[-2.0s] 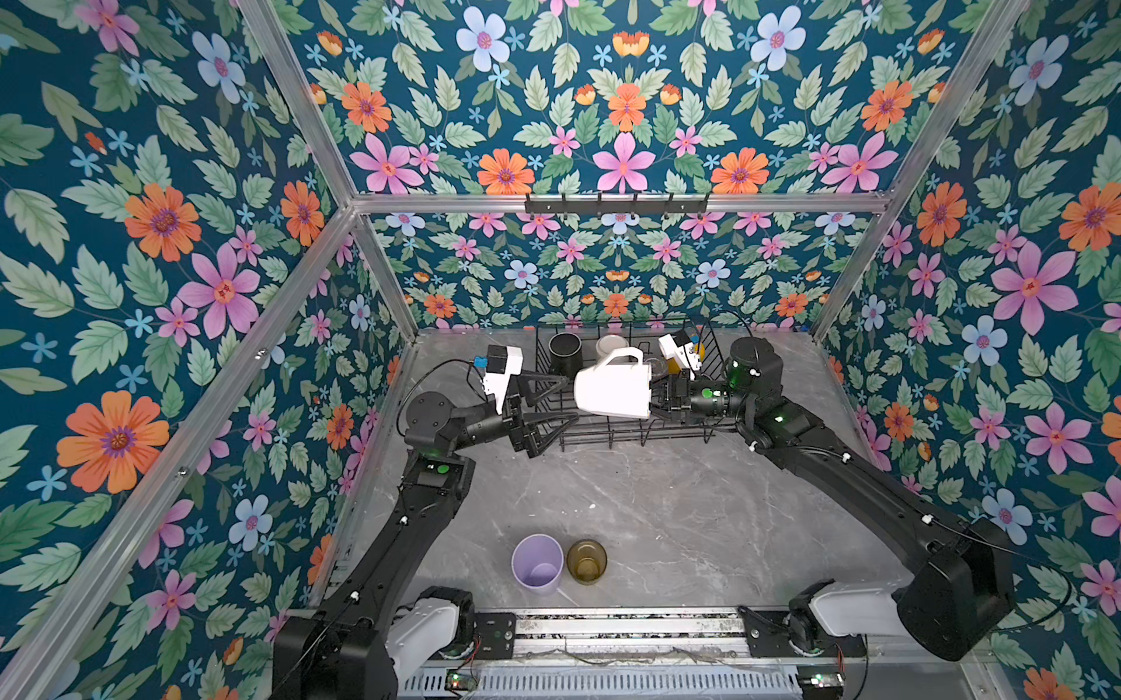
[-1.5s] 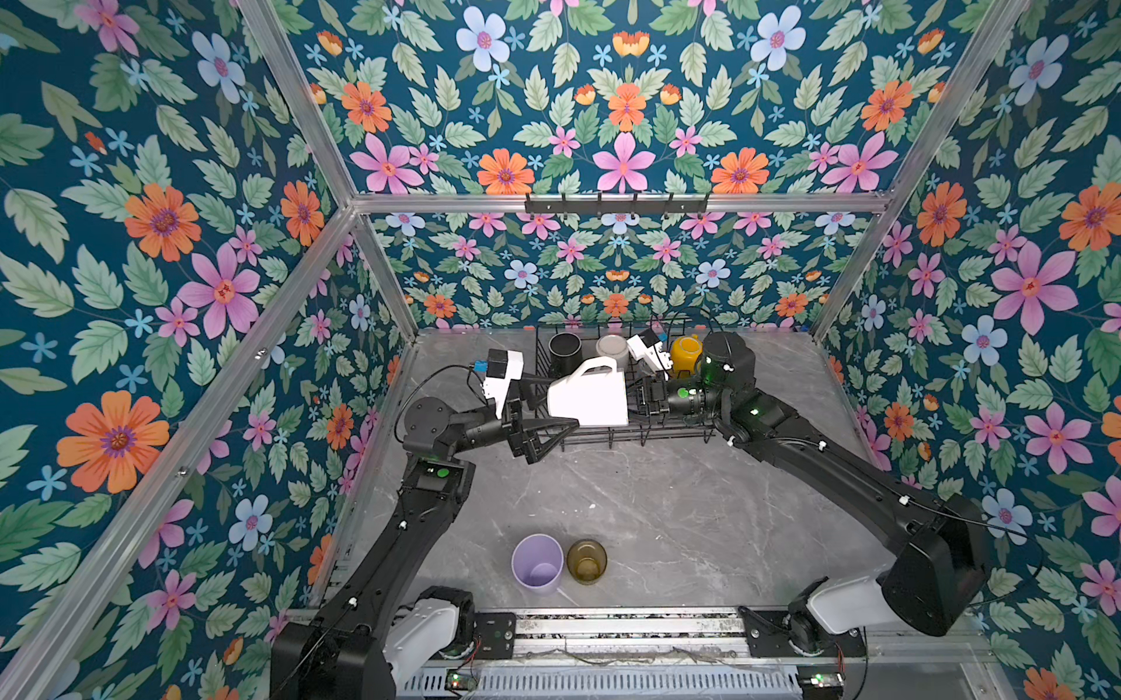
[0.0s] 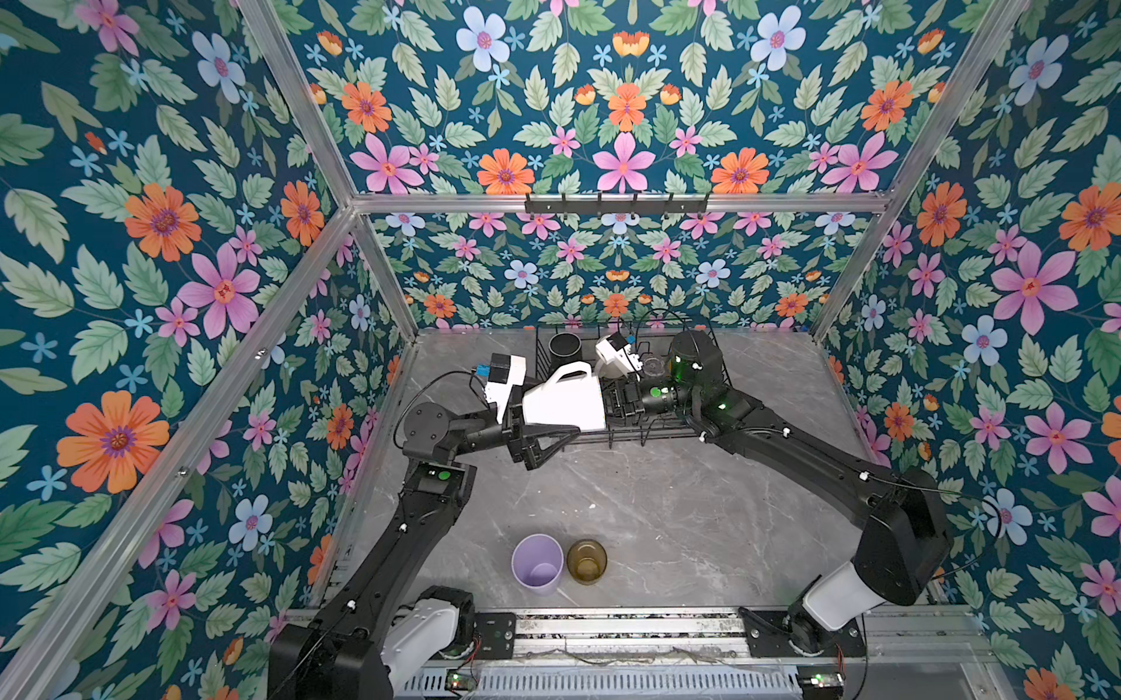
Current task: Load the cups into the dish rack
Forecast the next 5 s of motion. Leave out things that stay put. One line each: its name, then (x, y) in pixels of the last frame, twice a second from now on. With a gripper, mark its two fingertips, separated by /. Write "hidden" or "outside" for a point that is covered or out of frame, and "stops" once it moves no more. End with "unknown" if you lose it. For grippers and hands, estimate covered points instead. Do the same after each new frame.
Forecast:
white mug: (566, 402) (568, 406) (568, 406) (566, 405) (568, 406) (570, 405) (569, 401) (567, 383) (565, 361) (567, 360) (574, 371)
robot's left gripper: (573, 390)/(580, 430) (573, 389)/(579, 432) (572, 388)/(580, 429) (574, 392)/(579, 425) (574, 391)/(579, 425) (575, 390)/(580, 425) (572, 386)/(580, 419) (567, 376)/(579, 405) (553, 354)/(577, 368) (555, 360)/(585, 364) (562, 373)/(595, 382)
robot's right gripper: (575, 410)/(576, 411) (581, 414)/(581, 415) (580, 414)/(580, 415) (577, 415)/(578, 416) (580, 414)/(580, 415) (582, 413)/(582, 414) (583, 408)/(584, 411) (604, 399)/(607, 408) (658, 406)/(682, 420) (688, 418)/(724, 431) (696, 431)/(733, 442)

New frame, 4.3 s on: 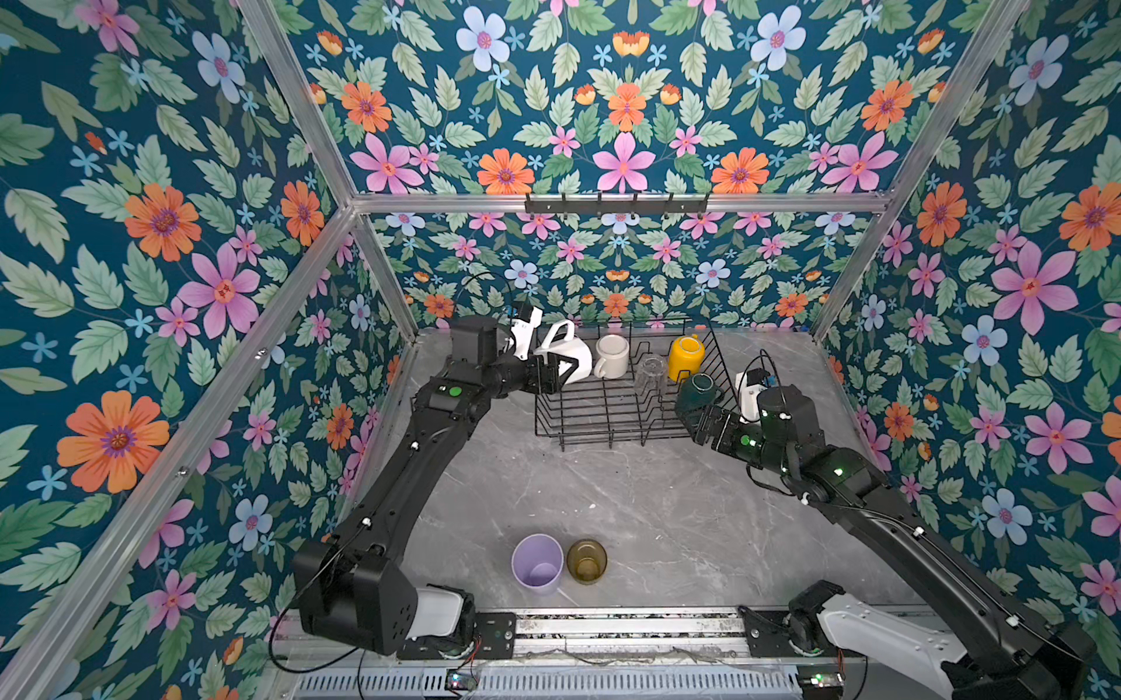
white mug: (564, 357) (573, 367) (574, 378) (572, 384) stops
robot's left gripper: (550, 358)/(578, 363) (561, 368)/(594, 376) (563, 376)/(594, 387) (560, 381)/(590, 393) (558, 385)/(587, 397) (558, 384)/(587, 395) (556, 380)/(589, 393) (553, 360)/(591, 373) (493, 355)/(538, 356) (452, 357)/(495, 346) (442, 360)/(484, 347)
robot's right gripper: (682, 416)/(717, 429) (693, 425)/(731, 437) (698, 437)/(736, 448) (699, 442)/(737, 452) (699, 444)/(736, 455) (699, 446)/(737, 457) (699, 446)/(736, 457) (697, 447)/(732, 457) (654, 468)/(690, 466) (587, 502)/(624, 488) (555, 525)/(588, 508)

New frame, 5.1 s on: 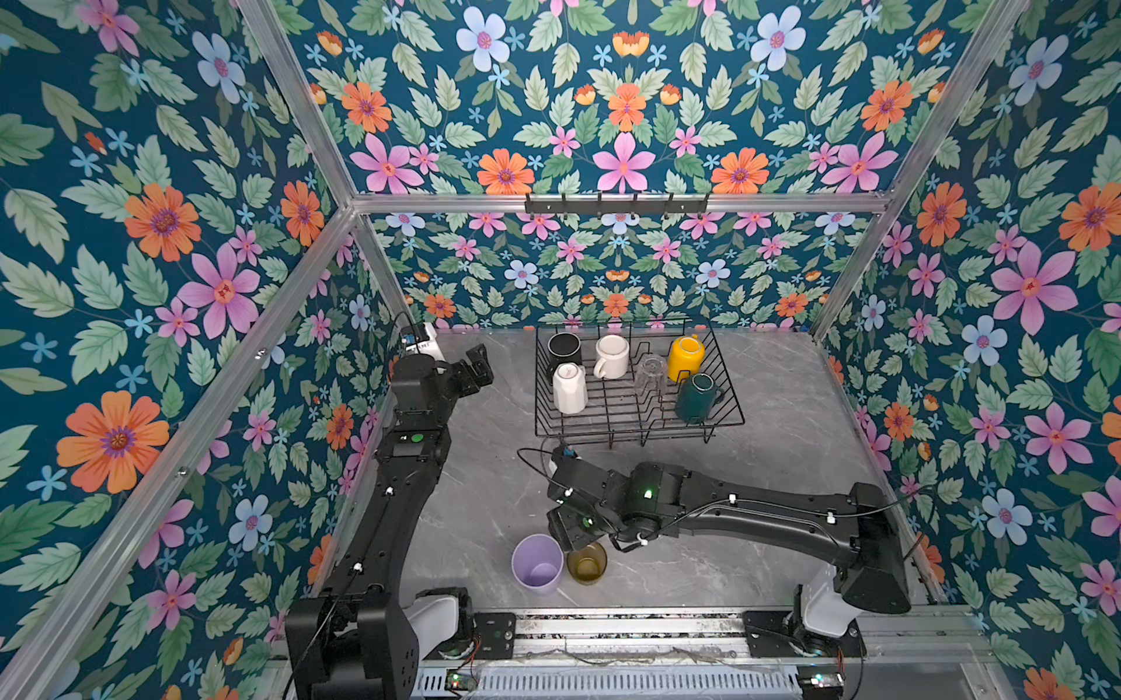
lavender plastic cup: (538, 562) (537, 560) (536, 559) (556, 537) (607, 485) (651, 438) (659, 415) (645, 401) (622, 403) (602, 406) (592, 408)
robot's left gripper: (441, 361)/(484, 347) (437, 362)/(479, 348) (436, 363)/(478, 348) (437, 363)/(479, 348) (456, 357)/(497, 351) (504, 348)/(536, 360) (567, 372)/(585, 400) (580, 384)/(592, 419) (583, 387)/(592, 424) stops
robot's right gripper: (553, 528)/(585, 511) (549, 545)/(569, 533) (551, 546)/(557, 542) (559, 538)/(561, 537) (610, 485)/(612, 485) (686, 442)/(687, 443) (687, 420)/(687, 421) (674, 404)/(675, 405) (647, 405)/(647, 405) (627, 407)/(627, 407) (612, 411)/(612, 411)

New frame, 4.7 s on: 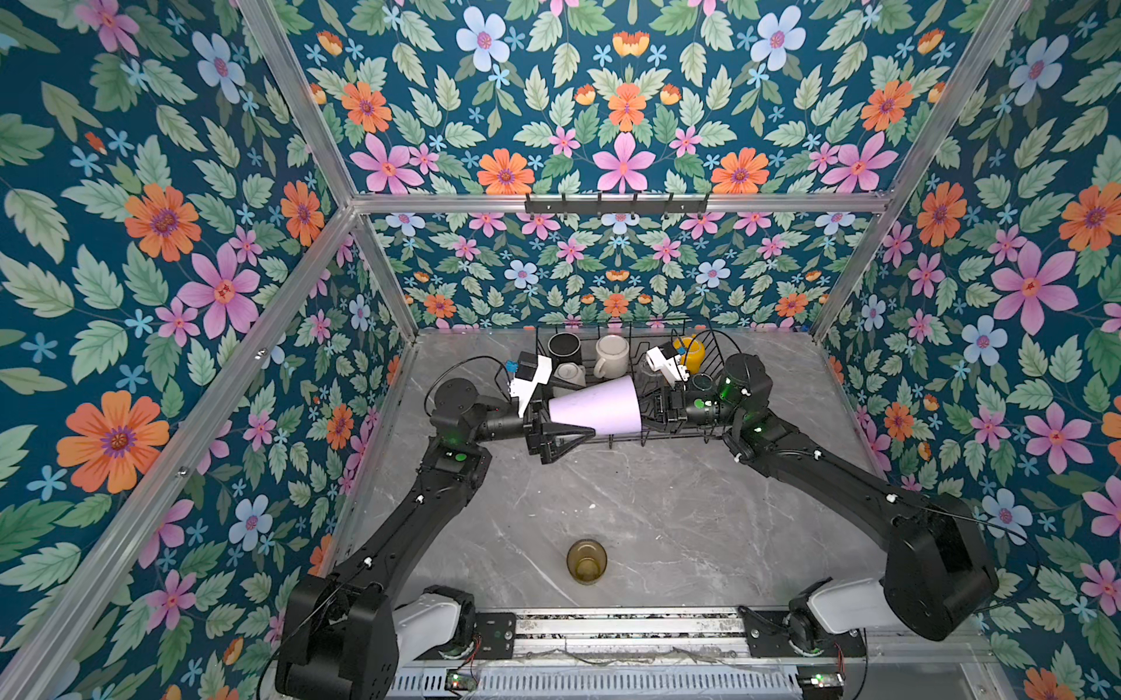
lavender plastic cup: (595, 408) (590, 408) (590, 404) (589, 382) (599, 362) (609, 362) (611, 370) (610, 377) (607, 381) stops
robot's left gripper: (587, 390)/(593, 429) (589, 394)/(593, 428) (590, 395)/(593, 421) (585, 384)/(593, 410) (581, 352)/(602, 367) (596, 361)/(622, 373) (599, 372)/(626, 385) (600, 378)/(625, 390) (596, 379)/(620, 393) stops
robot's right gripper: (619, 409)/(619, 410) (611, 411)/(611, 411) (612, 410)/(612, 415) (649, 401)/(654, 411) (692, 413)/(718, 424) (698, 425)/(732, 434) (699, 442)/(734, 448) (699, 454)/(734, 458) (696, 459)/(729, 464) stops

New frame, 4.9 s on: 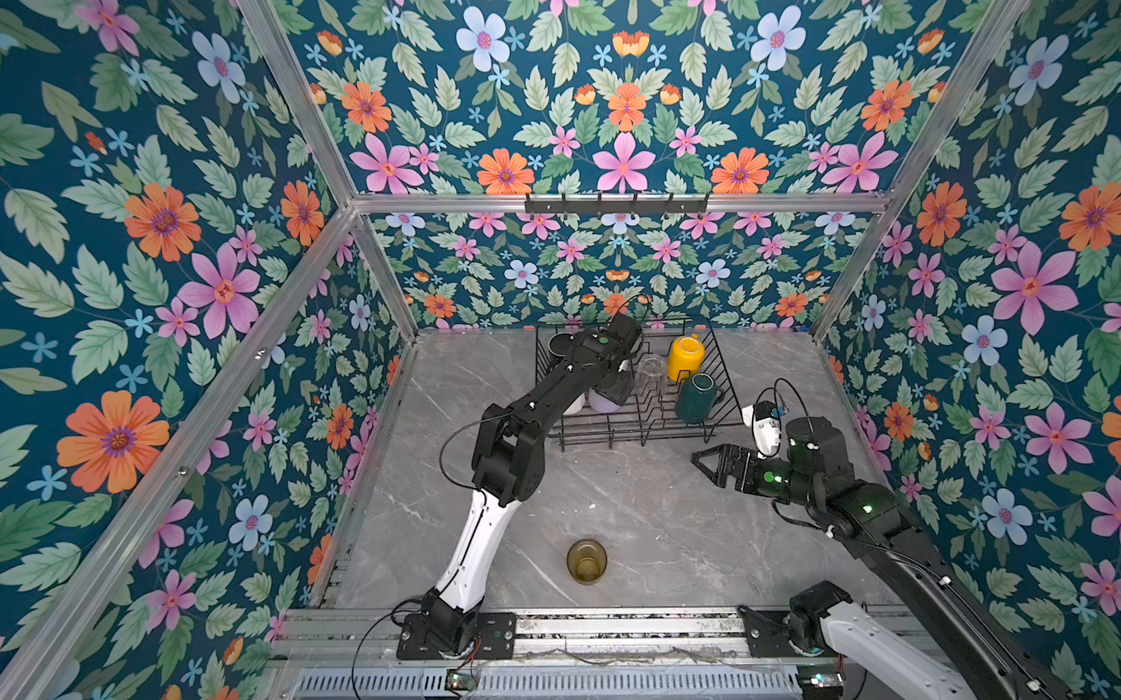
amber textured tumbler: (587, 560) (587, 560) (587, 560) (587, 560) (587, 560) (587, 560) (587, 560) (590, 561) (602, 549) (618, 497) (638, 466)
robot's left gripper: (588, 380)/(619, 397) (586, 367)/(622, 385) (563, 355)/(608, 370) (533, 450)/(574, 456) (528, 517)/(563, 523) (545, 538)/(575, 545) (557, 549)/(583, 556) (572, 556)/(584, 560) (586, 550)/(588, 551) (604, 500)/(606, 500) (627, 453)/(628, 454)
robot's right gripper: (692, 458)/(723, 465) (694, 457)/(725, 466) (697, 459)/(730, 467) (692, 455)/(727, 465) (691, 455)/(726, 464) (691, 456)/(726, 466) (687, 455)/(722, 465) (687, 457)/(722, 466) (689, 457)/(723, 466) (692, 449)/(723, 458) (683, 443)/(696, 451)

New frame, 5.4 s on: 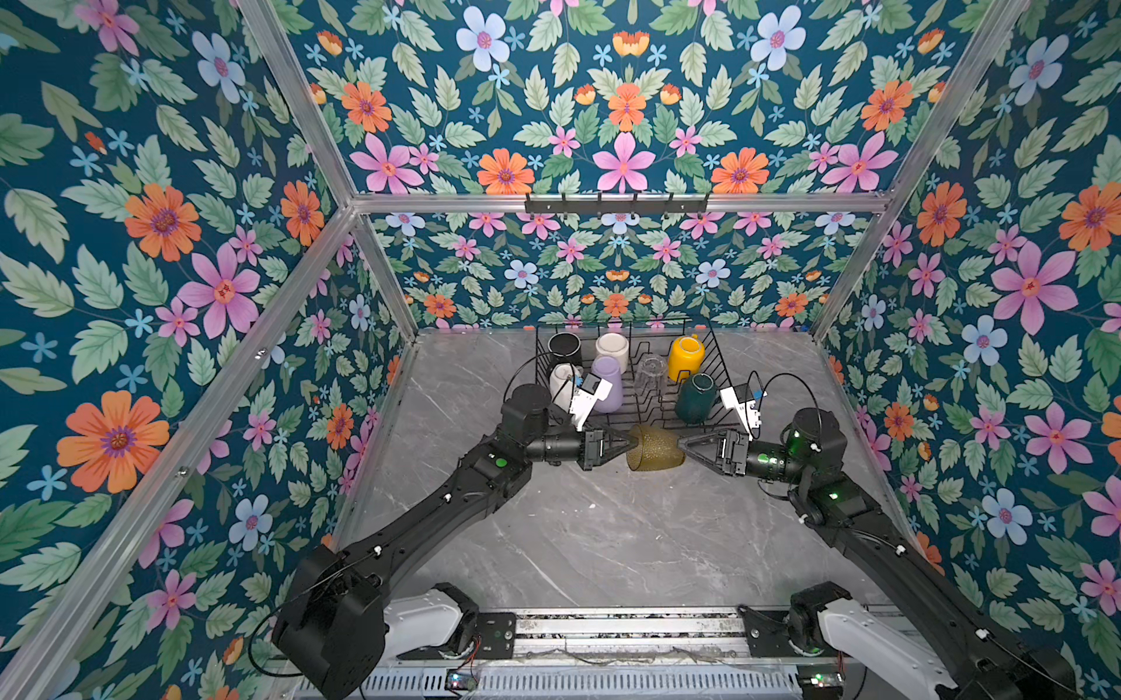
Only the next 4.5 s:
amber textured tumbler: (655, 448) (659, 446) (659, 448) (659, 448) (661, 445) (668, 437) (680, 431) (691, 423) (686, 410) (675, 400)
robot's left gripper: (637, 441)/(637, 442) (643, 440)/(644, 440) (644, 443)/(645, 443) (645, 444)/(645, 444) (645, 443)/(646, 446) (631, 433)/(642, 446) (548, 387)/(588, 395) (511, 386)/(558, 389) (500, 390)/(549, 393) (491, 394)/(541, 397)
robot's right gripper: (679, 442)/(681, 447) (664, 447)/(662, 450) (664, 450)/(661, 451) (664, 451)/(660, 452) (664, 449)/(662, 450) (674, 439)/(673, 441) (688, 435)/(694, 437) (695, 428)/(712, 432) (686, 409)/(707, 412) (674, 399)/(698, 400)

